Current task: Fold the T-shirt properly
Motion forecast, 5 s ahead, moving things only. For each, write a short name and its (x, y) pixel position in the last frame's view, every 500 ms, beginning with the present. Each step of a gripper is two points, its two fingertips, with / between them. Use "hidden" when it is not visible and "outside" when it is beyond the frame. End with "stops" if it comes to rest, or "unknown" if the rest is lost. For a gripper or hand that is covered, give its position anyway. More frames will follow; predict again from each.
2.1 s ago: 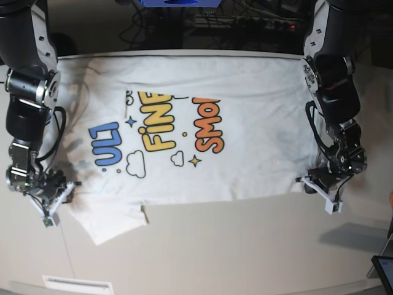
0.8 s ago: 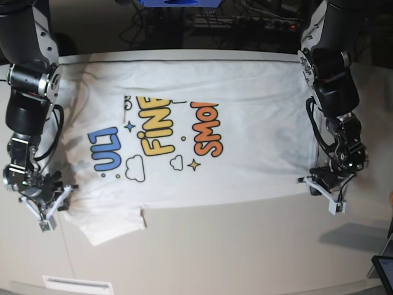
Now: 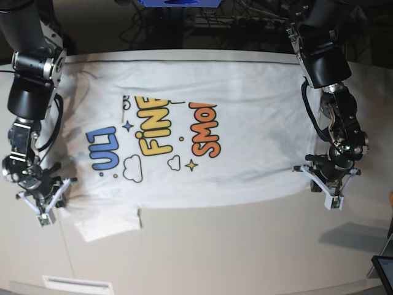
white printed T-shirt: (182, 137) (180, 135) (180, 134) (180, 132) (179, 128) (179, 124) (179, 120) stops
robot's left gripper: (311, 185)/(310, 185) (314, 184)/(313, 184) (314, 185)/(313, 185) (315, 179)/(314, 179) (311, 173)/(310, 172) (316, 164)/(315, 164) (314, 154)/(313, 153) (312, 147)/(311, 147) (309, 140)/(308, 140) (301, 137)/(300, 137) (302, 138)/(301, 137)
robot's right gripper: (62, 205)/(60, 206) (55, 201)/(54, 201) (52, 205)/(51, 206) (53, 195)/(52, 195) (51, 193)/(50, 194) (48, 188)/(47, 189) (50, 179)/(48, 180) (56, 171)/(55, 171) (56, 169)/(55, 169) (57, 164)/(55, 165) (52, 169)/(27, 175)

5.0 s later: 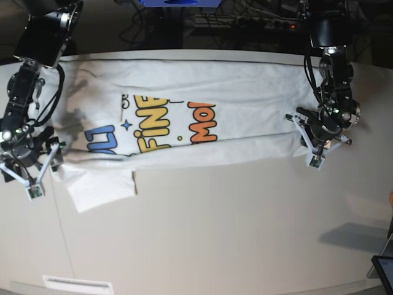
white printed T-shirt: (179, 117) (179, 117) (179, 117) (179, 117) (179, 117) (179, 117) (178, 116) (178, 113) (177, 110) stops
robot's left gripper: (302, 138)/(301, 137) (302, 138)/(301, 138) (301, 138)/(300, 138) (301, 138)/(300, 138) (301, 139)/(300, 138) (301, 139)/(300, 138) (301, 138)/(300, 138) (301, 136)/(300, 136) (308, 135)/(307, 135) (309, 130)/(308, 129) (304, 124)/(303, 124)
robot's right gripper: (52, 169)/(27, 175) (77, 202)/(52, 209) (89, 209)/(66, 213) (91, 204)/(70, 206) (84, 205)/(82, 205) (79, 201)/(79, 201) (63, 199)/(63, 199) (47, 180)/(47, 180) (50, 164)/(49, 164) (55, 155)/(54, 155) (54, 143)/(53, 144)

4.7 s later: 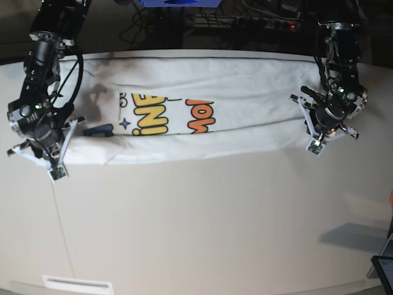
robot's left gripper: (309, 127)/(308, 126) (306, 123)/(305, 123) (310, 123)/(309, 122) (312, 119)/(311, 118) (308, 112)/(307, 111) (313, 113)/(312, 112) (314, 107)/(307, 97) (337, 150)/(326, 142) (305, 126)/(305, 126) (295, 98)/(295, 98) (312, 104)/(312, 104)
robot's right gripper: (54, 150)/(53, 150) (53, 139)/(53, 139) (46, 129)/(45, 129) (51, 121)/(50, 121) (56, 112)/(56, 112) (55, 112)/(54, 112) (49, 105)/(34, 106) (56, 120)/(44, 124) (72, 127)/(66, 130) (68, 119)/(68, 119) (68, 117)/(68, 117)

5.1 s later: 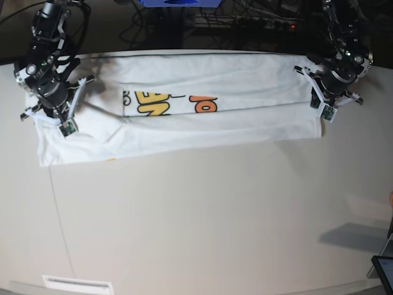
white printed T-shirt: (176, 104) (176, 104) (176, 104) (176, 104) (161, 110) (135, 113) (120, 113) (115, 113) stops
robot's left gripper: (312, 102)/(312, 102) (318, 101)/(318, 101) (326, 107)/(326, 107) (296, 103)/(296, 103) (304, 105)/(304, 105) (313, 107)/(313, 107) (313, 109)/(310, 108) (303, 118)/(281, 110) (298, 120)/(276, 114) (260, 119)/(240, 113) (251, 122)/(233, 117)
robot's right gripper: (68, 117)/(68, 117) (68, 117)/(68, 117) (75, 117)/(73, 118) (77, 117)/(68, 121) (76, 125)/(66, 129) (39, 123)/(29, 125) (21, 119)/(11, 119) (21, 119)/(11, 119) (25, 120)/(15, 121) stops

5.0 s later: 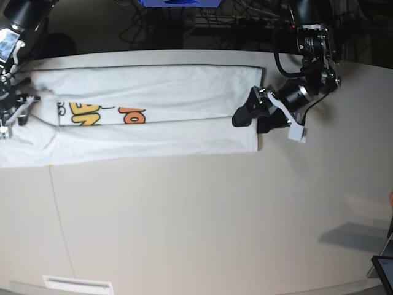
white printed T-shirt: (115, 113) (115, 113) (114, 114) (112, 116) (95, 117) (80, 117) (74, 117) (72, 117) (71, 117) (67, 117) (66, 117)
robot's left gripper: (251, 122)/(233, 117) (241, 116)/(232, 113) (238, 115)/(237, 115) (234, 130)/(232, 129) (189, 134)/(188, 133) (142, 130)/(141, 130) (112, 133)/(110, 132) (108, 129)/(106, 128) (103, 131)/(102, 130) (88, 130)/(84, 126) (78, 134)/(71, 120)

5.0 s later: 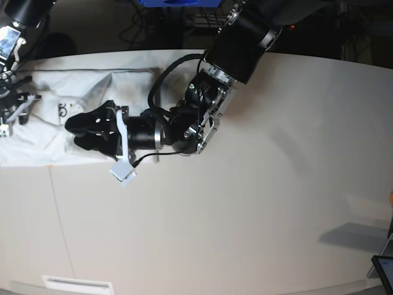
white printed T-shirt: (66, 117) (66, 117) (66, 117) (66, 116) (66, 114) (92, 115) (125, 116) (151, 117) (165, 120) stops
robot's left gripper: (78, 134)/(71, 120) (118, 153)/(116, 149) (104, 120)/(104, 120) (125, 118)/(125, 118) (130, 118)/(130, 118) (146, 119)/(146, 118) (204, 118)/(204, 117) (216, 106)/(216, 106) (233, 119)/(232, 119) (261, 145)/(261, 145) (309, 121)/(309, 121)
robot's right gripper: (26, 118)/(16, 119) (26, 118)/(16, 119) (26, 118)/(16, 119) (26, 118)/(16, 119) (26, 109)/(15, 111) (16, 134)/(5, 136) (17, 132)/(6, 134) (16, 128)/(5, 131) (16, 125)/(5, 128) (22, 125)/(11, 127) (26, 123)/(15, 125)

